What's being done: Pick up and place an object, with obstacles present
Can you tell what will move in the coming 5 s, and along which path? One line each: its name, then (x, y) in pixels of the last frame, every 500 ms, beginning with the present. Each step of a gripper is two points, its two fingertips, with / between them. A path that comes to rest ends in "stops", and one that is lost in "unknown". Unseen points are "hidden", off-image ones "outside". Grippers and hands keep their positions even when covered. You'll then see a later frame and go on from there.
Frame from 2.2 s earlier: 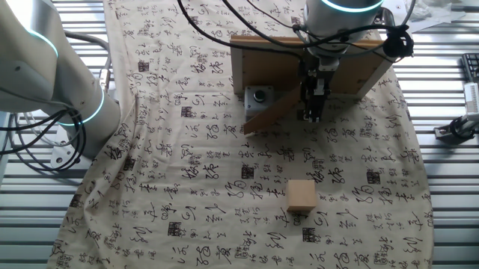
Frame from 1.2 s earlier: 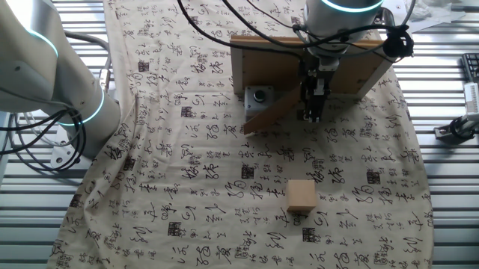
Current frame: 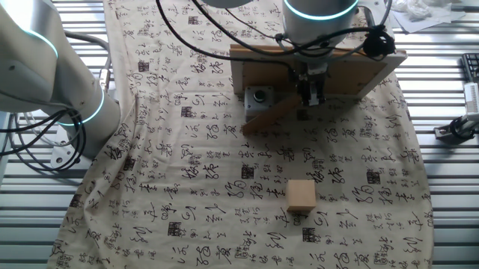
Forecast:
gripper: (305, 93)/(307, 104) (303, 96)/(303, 96) (303, 95)/(303, 95) (301, 101)/(301, 101) (297, 147)/(297, 147) (317, 175)/(317, 175) (307, 189)/(307, 189) (299, 195)/(299, 195) (299, 196)/(299, 196) (300, 196)/(300, 196) (299, 190)/(300, 201)

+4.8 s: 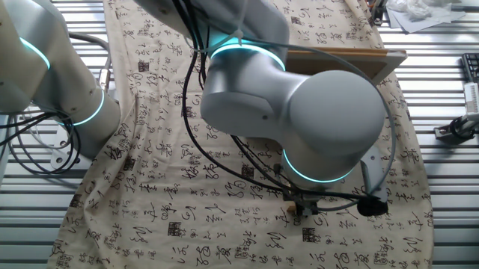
wooden block: (302, 195) (302, 195) (302, 195) (302, 195) (302, 196) (303, 196) (305, 194) (308, 192) (313, 185) (323, 166) (337, 130)
gripper: (298, 195)/(298, 196) (298, 186)/(301, 206) (299, 175)/(303, 214) (298, 175)/(302, 216) (298, 180)/(302, 213) (299, 184)/(301, 208) (302, 181)/(305, 206) (305, 179)/(308, 205) (308, 173)/(311, 199) (320, 154)/(325, 182) (333, 124)/(338, 152)

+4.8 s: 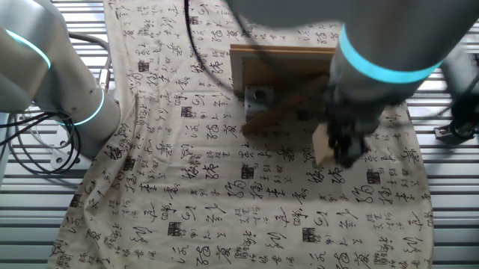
wooden block: (332, 146) (344, 108) (339, 70) (335, 42) (332, 22) (328, 2) (329, 0) (330, 0) (331, 0) (331, 0) (324, 0)
gripper: (330, 132)/(335, 160) (344, 92)/(350, 121) (340, 51)/(345, 78) (335, 14)/(338, 38) outside/(333, 7) outside outside outside outside outside outside

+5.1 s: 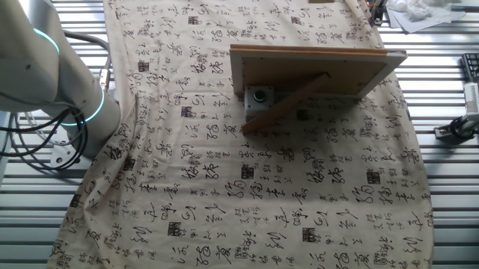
wooden block: (322, 0) (306, 7) (290, 13) (277, 20) (278, 24) (276, 26) (275, 26) (275, 26) (276, 26) (277, 29) (278, 31)
gripper: outside outside outside/(276, 12) (275, 8)/(275, 24) (277, 13)/(276, 29) (275, 14)/(275, 30) (274, 14)/(274, 30) (274, 14)/(274, 30) (273, 14)/(275, 30) (273, 14)/(276, 30) (275, 20)/(277, 36)

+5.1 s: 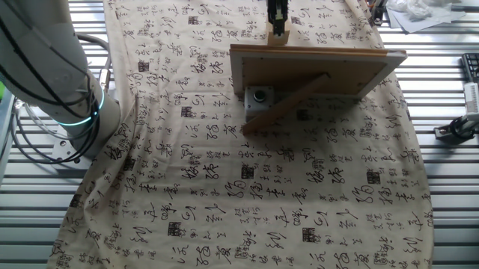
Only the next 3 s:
gripper: (276, 20)/(279, 36) (277, 22)/(278, 38) (278, 23)/(279, 39) (278, 21)/(280, 37) (277, 17)/(281, 39) (279, 10)/(282, 32) outside/(286, 17)

